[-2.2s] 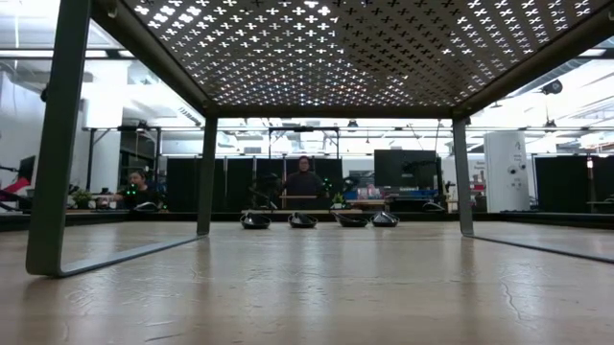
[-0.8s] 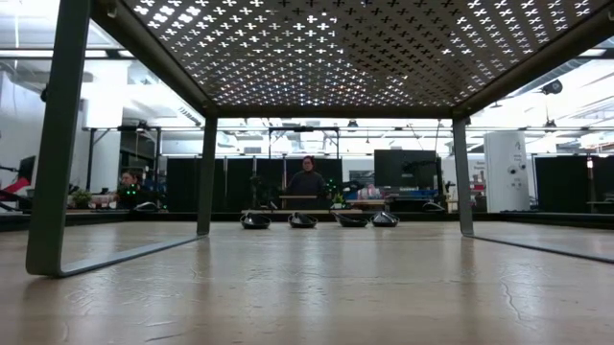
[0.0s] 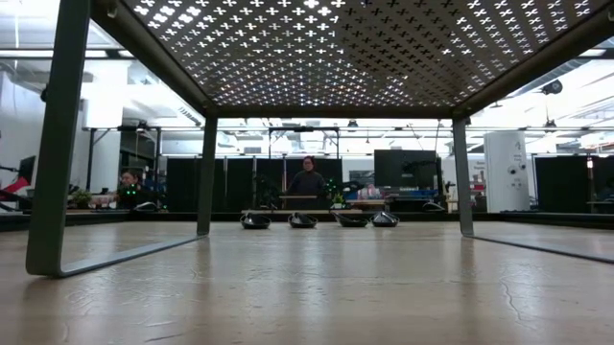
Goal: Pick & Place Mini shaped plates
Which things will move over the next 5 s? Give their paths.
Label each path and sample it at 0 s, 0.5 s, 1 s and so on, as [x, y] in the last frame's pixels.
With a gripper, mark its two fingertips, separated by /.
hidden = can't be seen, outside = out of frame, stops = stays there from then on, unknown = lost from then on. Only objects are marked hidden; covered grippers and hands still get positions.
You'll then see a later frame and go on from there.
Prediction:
black robot gripper: outside outside outside outside outside outside outside [383, 143]/[394, 151] [386, 176]/[399, 186] [390, 198]/[408, 207] [388, 207]/[405, 214]

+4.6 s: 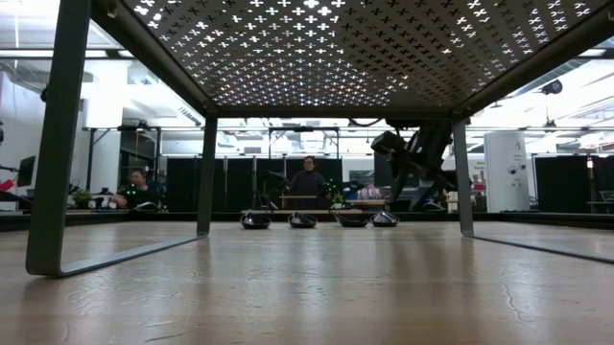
shiny black shell-shaped mini plate: [385, 219] [385, 219] [385, 219] [383, 218] [380, 216] [373, 199] [367, 150] hidden hidden hidden hidden
black robot gripper: [391, 202]/[411, 210] [387, 208]/[404, 216] [383, 214]/[398, 221] [384, 216]/[394, 221] [387, 216]/[391, 220] [382, 200]/[386, 203] [374, 155]/[378, 157] outside outside outside outside

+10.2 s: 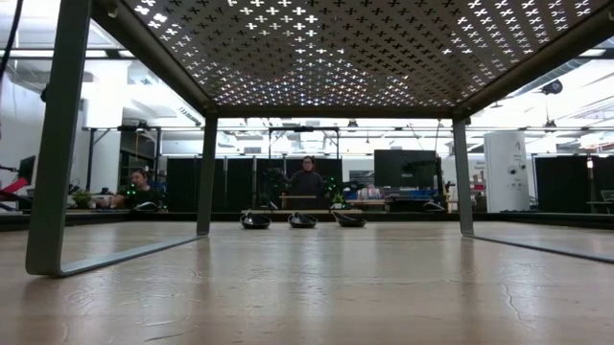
black robot gripper: outside outside outside outside outside outside [354, 148]/[364, 156] [355, 173]/[365, 181] [356, 199]/[365, 206] [359, 218]/[368, 222] [357, 217]/[366, 222]

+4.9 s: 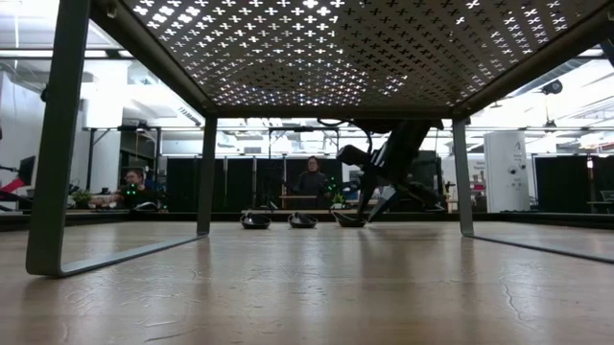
black mini plate with pointed tail: [350, 220] [350, 220] [350, 220] [350, 220] [346, 209] [339, 185] [326, 128] hidden hidden hidden hidden
black robot gripper: [358, 218]/[367, 222] [353, 214]/[363, 220] [357, 217]/[365, 223] [361, 219]/[367, 225] [357, 209]/[362, 213] [351, 188]/[353, 190] [337, 134]/[340, 136] outside outside outside outside

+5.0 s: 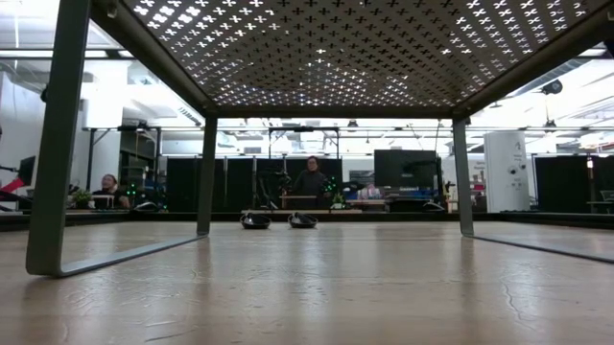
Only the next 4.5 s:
black robot gripper: outside outside outside outside outside outside [293, 145]/[300, 149] [300, 177]/[316, 184] [304, 204]/[327, 207] [306, 214]/[326, 216]

